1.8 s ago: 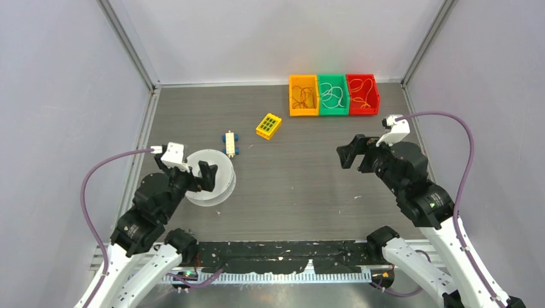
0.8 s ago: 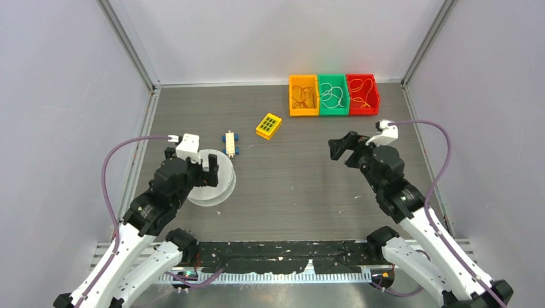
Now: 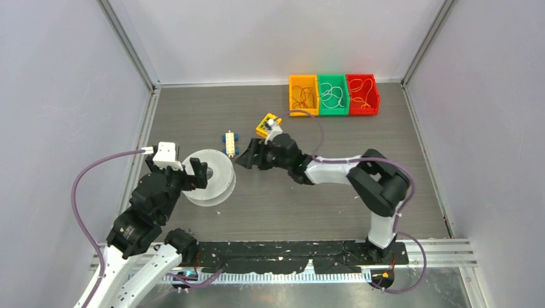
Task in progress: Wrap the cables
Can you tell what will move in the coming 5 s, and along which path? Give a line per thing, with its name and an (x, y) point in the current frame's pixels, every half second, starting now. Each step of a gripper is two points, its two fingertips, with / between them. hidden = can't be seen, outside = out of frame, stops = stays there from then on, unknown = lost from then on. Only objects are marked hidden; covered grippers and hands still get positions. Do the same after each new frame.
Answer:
white cable spool: (209, 177) (211, 175) (244, 174) (273, 174) (270, 176) (265, 175) (265, 174) (266, 174) (261, 175) (254, 175) (252, 175)
robot's left gripper: (179, 161)/(206, 162) (182, 161)/(209, 163) (193, 162)/(219, 166) (222, 172)/(241, 181) (231, 179)/(248, 188) (237, 180)/(253, 187) (234, 168)/(252, 170) (236, 162)/(252, 161) (251, 161)/(255, 161) (245, 158)/(246, 158) (234, 153)/(253, 158)
robot's right gripper: (237, 161)/(251, 161) (218, 175)/(225, 175) (253, 174)/(253, 174) (277, 176)/(279, 176) (260, 171)/(265, 171) (253, 162)/(261, 162) (278, 170)/(291, 167) (288, 186)/(300, 181) (291, 182)/(303, 177) (298, 166)/(313, 163) (308, 131)/(326, 131)

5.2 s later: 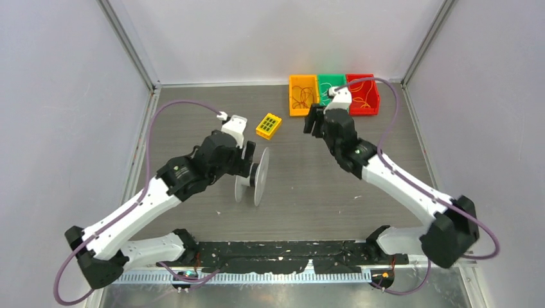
white cable spool: (252, 175) (250, 177) (250, 180) (249, 184) (247, 190) (249, 191) (247, 182) (253, 177) stops
thin red cable: (303, 98) (303, 98) (303, 98) (303, 98) (303, 98) (303, 98) (303, 98) (303, 98) (303, 98) (304, 92) (337, 54)
robot's left gripper: (230, 153)/(251, 161) (210, 163)/(236, 177) (202, 160)/(229, 172) (220, 165)/(241, 180) (233, 172)/(246, 183) (239, 176)/(240, 176) (238, 167)/(239, 167) (242, 164)/(242, 164) (244, 163)/(245, 163) (243, 162)/(253, 163) (233, 150)/(250, 154)
robot's right gripper: (307, 118)/(323, 118) (300, 104)/(310, 106) (304, 101)/(312, 104) (300, 98)/(307, 101) (295, 94)/(305, 98) (295, 92)/(306, 96) (297, 88)/(307, 94) (297, 90)/(306, 96) (297, 86)/(304, 92) (304, 84)/(304, 84) (331, 35)/(332, 35)

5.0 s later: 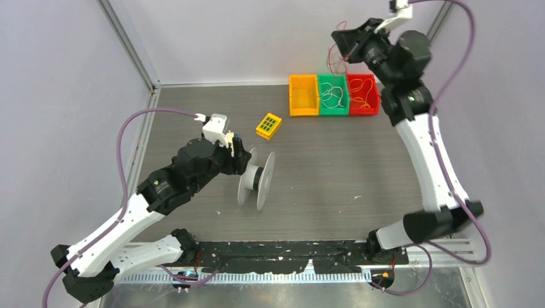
thin red cable: (338, 52) (338, 155) (316, 150) (322, 159) (328, 161) (325, 144) (322, 169) (344, 174) (356, 175) stops
robot's left gripper: (233, 149)/(250, 154) (259, 150)/(270, 171) (293, 157)/(297, 181) (325, 170)/(327, 193) (330, 170)/(331, 171) (293, 151)/(293, 152) (289, 147)/(290, 147) (289, 142)/(296, 151) (275, 140)/(289, 153) (246, 146)/(261, 160) (244, 148)/(259, 163)
robot's right gripper: (334, 34)/(334, 34) (340, 97)/(341, 96) (332, 126)/(332, 126) (339, 126)/(339, 126) (339, 120)/(339, 120) (364, 105)/(364, 105) (363, 107)/(368, 106) (356, 133)/(357, 133) (355, 128)/(361, 129) (355, 169)/(363, 172) (355, 166)/(364, 170)

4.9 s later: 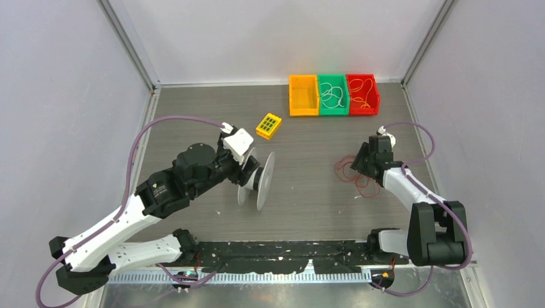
thin red cable: (356, 175) (352, 173) (322, 175) (315, 186) (317, 188) (308, 182) (309, 179) (309, 179) (308, 182) (305, 187) (302, 193)
robot's left gripper: (244, 148)/(259, 163) (248, 150)/(263, 166) (276, 150)/(289, 170) (311, 148)/(321, 168) (328, 165)/(328, 165) (310, 143)/(311, 144) (307, 136)/(308, 136) (279, 147)/(289, 154) (266, 151)/(274, 162) (286, 165)/(286, 166) (281, 161)/(282, 162)
robot's right gripper: (354, 165)/(364, 170) (357, 155)/(357, 155) (330, 140)/(330, 140) (324, 138)/(325, 138) (323, 139)/(324, 138) (322, 156)/(333, 142) (295, 160)/(303, 148) (305, 145)/(306, 145) (299, 154)/(300, 154) (291, 161)/(291, 161) (284, 169)/(284, 168)

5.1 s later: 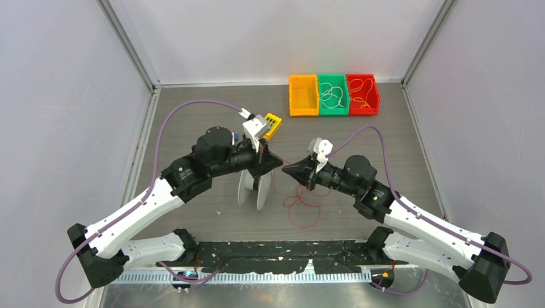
white cable spool: (255, 179) (255, 179) (255, 179) (255, 179) (255, 181) (255, 181) (255, 181) (255, 182) (255, 182) (245, 165) (228, 149)
thin red cable: (301, 194) (297, 193) (292, 194) (289, 195) (291, 197) (291, 197) (291, 196) (290, 196) (288, 195) (278, 184) (263, 175)
robot's left gripper: (281, 159)/(281, 160) (249, 149)/(263, 160) (233, 163)/(252, 175) (228, 169)/(245, 175) (233, 171)/(250, 178) (235, 170)/(250, 176) (236, 170)/(251, 176) (239, 174)/(246, 176) (242, 175)/(243, 175) (237, 173)/(238, 173) (208, 143)/(209, 143)
robot's right gripper: (283, 168)/(284, 168) (276, 167)/(276, 167) (259, 163)/(259, 162) (263, 158)/(263, 157) (261, 161)/(261, 161) (263, 162)/(264, 162) (262, 163)/(262, 163) (261, 164)/(263, 162) (261, 165)/(264, 161) (268, 189)/(276, 176) (261, 206)/(272, 184)

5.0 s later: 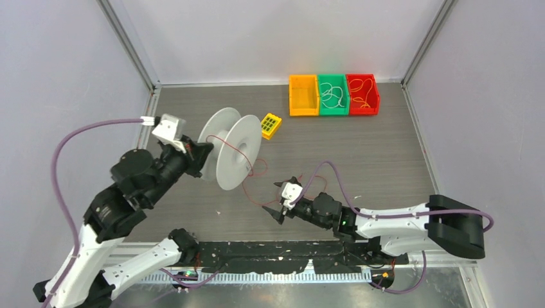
white cable spool: (229, 149) (219, 148) (215, 146) (217, 148) (196, 126) (171, 116) (176, 128) (209, 168) (220, 187) (216, 144) (210, 122)
thin red cable: (264, 174) (252, 180) (247, 179) (247, 177) (233, 157) (225, 144) (236, 148) (264, 149) (281, 150) (274, 172) (243, 189)
robot's left gripper: (212, 143)/(213, 143) (202, 145)/(203, 145) (197, 139)/(198, 139) (204, 144)/(205, 144) (190, 129)/(191, 130) (146, 116)/(147, 116) (160, 127)/(162, 127) (199, 161)/(200, 161) (210, 176)/(211, 177) (198, 138)/(199, 138) (192, 120)/(194, 120)
robot's right gripper: (263, 206)/(274, 184) (248, 215)/(256, 195) (239, 222)/(245, 202) (233, 210)/(242, 192) (245, 203)/(246, 203) (289, 165)/(289, 165) (311, 162)/(311, 162) (335, 136)/(335, 136) (355, 134)/(355, 134) (304, 178)/(304, 178) (269, 219)/(269, 219)

